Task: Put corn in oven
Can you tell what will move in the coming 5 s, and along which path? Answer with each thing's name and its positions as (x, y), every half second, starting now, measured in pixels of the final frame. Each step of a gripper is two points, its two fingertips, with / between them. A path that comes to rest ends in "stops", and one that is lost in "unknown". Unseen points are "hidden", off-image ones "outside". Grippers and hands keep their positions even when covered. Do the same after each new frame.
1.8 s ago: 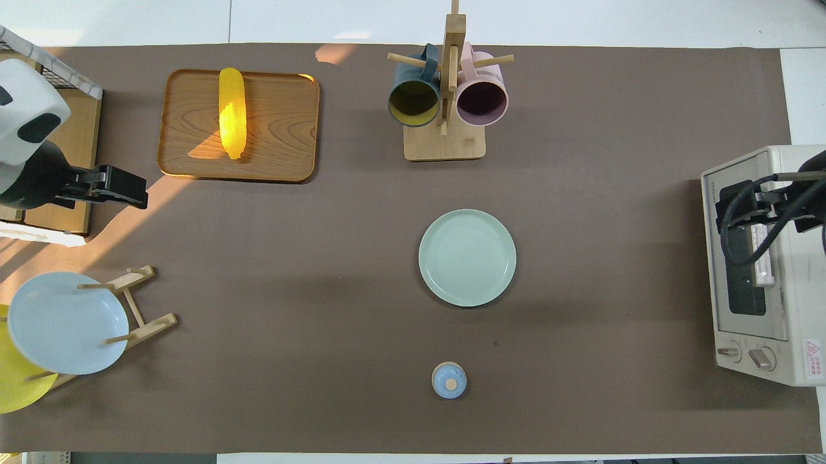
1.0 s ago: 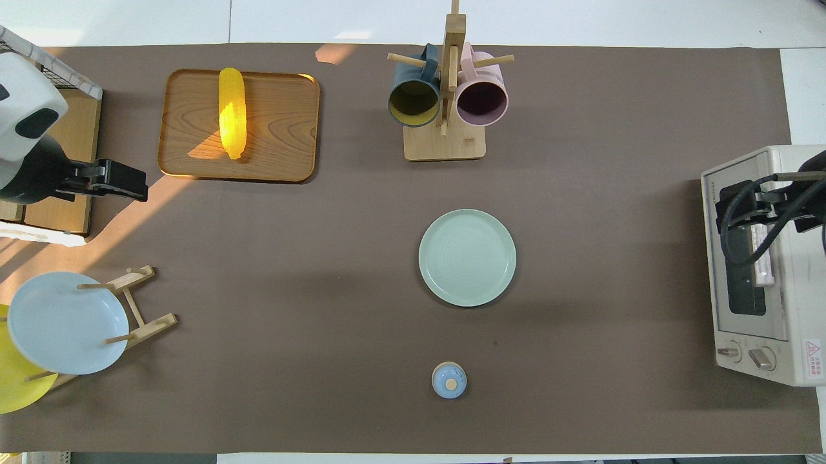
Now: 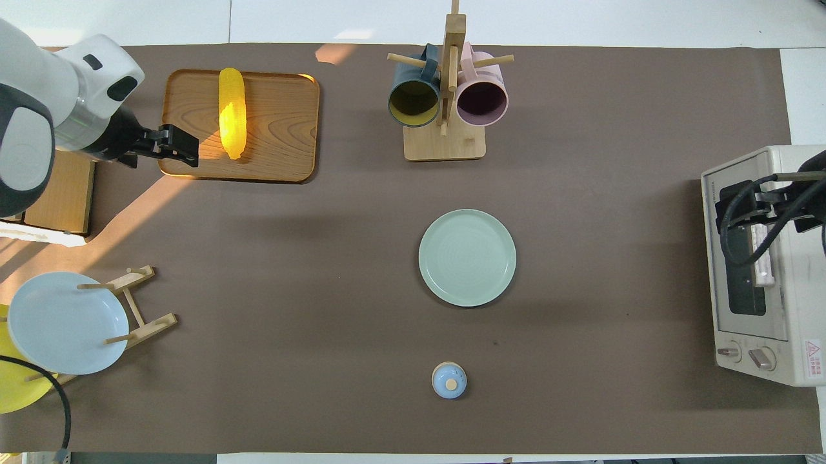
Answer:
yellow corn cob: (232, 113) (232, 113) (232, 113) (232, 113) (232, 113) (233, 111) (225, 107) (234, 146) (314, 213) (399, 257) (448, 271)
robot's left gripper: (189, 159)/(131, 161) (230, 132)/(180, 133) (248, 115)/(203, 115) (250, 113)/(207, 112) (250, 109)/(207, 105) (242, 108)/(218, 106) (241, 100)/(216, 100) (245, 137)/(215, 139) (324, 210)/(292, 213) (422, 251)/(392, 255) (460, 258)/(432, 262)
robot's right gripper: (795, 225)/(723, 226) (795, 225)/(722, 226) (795, 225)/(722, 226) (795, 225)/(722, 226) (794, 225)/(722, 226) (794, 225)/(721, 226) (788, 225)/(717, 227) (773, 227)/(712, 229) (751, 248)/(742, 249) (758, 252)/(757, 252) (755, 252)/(754, 252)

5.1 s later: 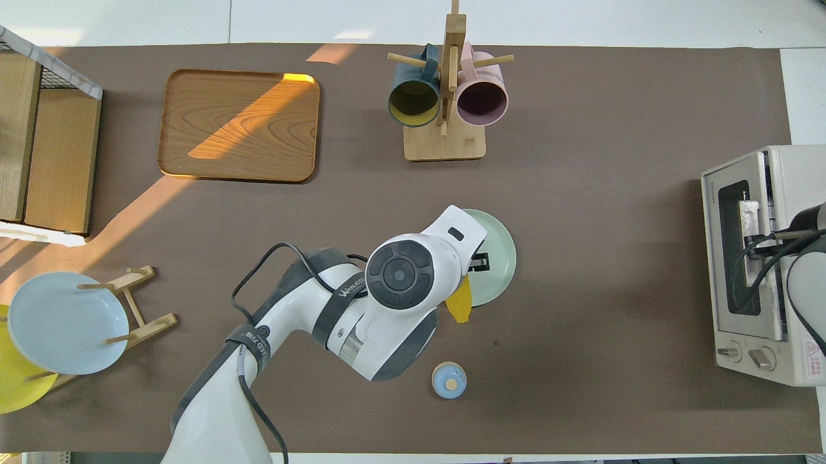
yellow corn cob: (456, 272) (465, 264) (466, 258) (466, 258) (466, 258) (466, 258) (466, 258) (458, 254) (458, 259) (462, 264) (475, 246)
oven door with glass window: (741, 245) (721, 246) (692, 249) (678, 251) (673, 252) stops
robot's left gripper: (466, 259)/(439, 263) (478, 252)/(452, 255) (479, 251)/(451, 255) (486, 250)/(440, 255) (461, 232)/(415, 237) (358, 193)/(309, 195) (243, 161)/(188, 158) (168, 178)/(101, 172) (150, 188)/(79, 182) (149, 192)/(78, 186) (138, 193)/(68, 189)
robot's right gripper: (751, 252)/(750, 252) (713, 252)/(712, 252) (658, 254)/(657, 254) (627, 254)/(626, 254) (610, 252)/(610, 252) (570, 220)/(551, 221) (444, 246)/(424, 246) (416, 257)/(397, 257) (414, 255)/(408, 255) (430, 251)/(408, 252) (428, 250)/(425, 250)

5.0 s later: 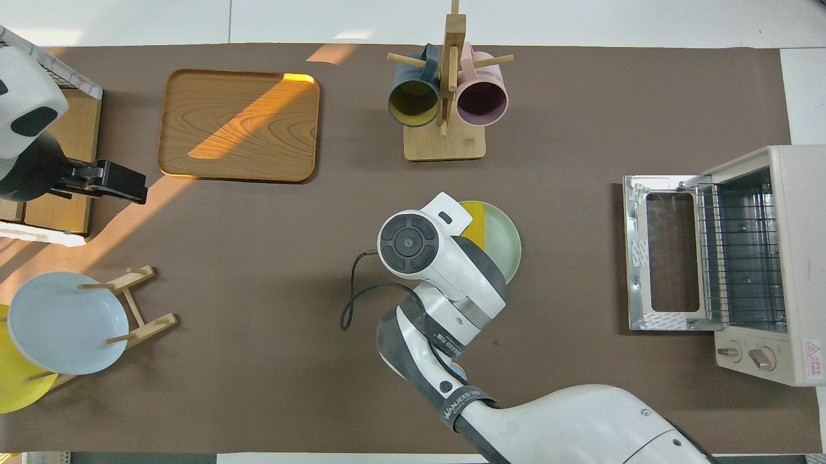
yellow corn cob: (472, 247) (508, 227) (591, 217) hidden hidden hidden hidden hidden (752, 235) stops
pale green plate: (474, 247) (502, 233) (584, 216) (675, 208) (758, 208) hidden hidden hidden (741, 233) stops
robot's left gripper: (138, 193)/(67, 189) (135, 207)/(63, 202) (130, 205)/(59, 202) (131, 206)/(59, 203) (132, 207)/(61, 204) (139, 208)/(70, 206) (136, 208)/(65, 205) (132, 205)/(61, 201) (131, 204)/(60, 201) stops
robot's right gripper: (428, 250)/(423, 251) (455, 236)/(454, 236) (529, 219)/(528, 220) (598, 222)/(597, 222) (660, 220)/(659, 221) (672, 232)/(671, 232) (689, 240)/(688, 240) (689, 237)/(672, 240) (627, 225)/(626, 225) (602, 236)/(602, 236) (611, 245)/(611, 245)

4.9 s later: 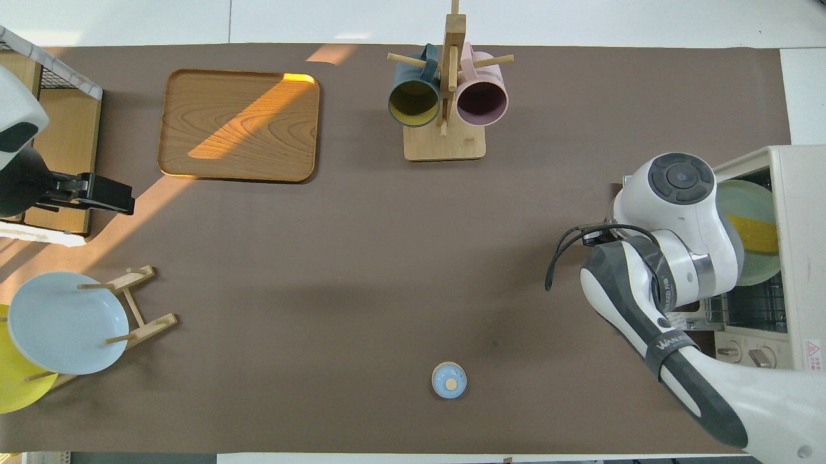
pale green plate: (741, 233) (741, 233) (746, 232) hidden hidden hidden (778, 233) stops
oven door with glass window: (671, 253) (671, 253) (679, 251) (723, 246) (734, 246) (745, 245) stops
robot's right gripper: (606, 245)/(606, 245) (619, 244)/(618, 244) (641, 239)/(641, 239) (718, 231)/(717, 231) (754, 228)/(745, 230) (768, 221)/(721, 230) (813, 202)/(742, 213) (811, 208)/(741, 216) (809, 222)/(739, 228) stops

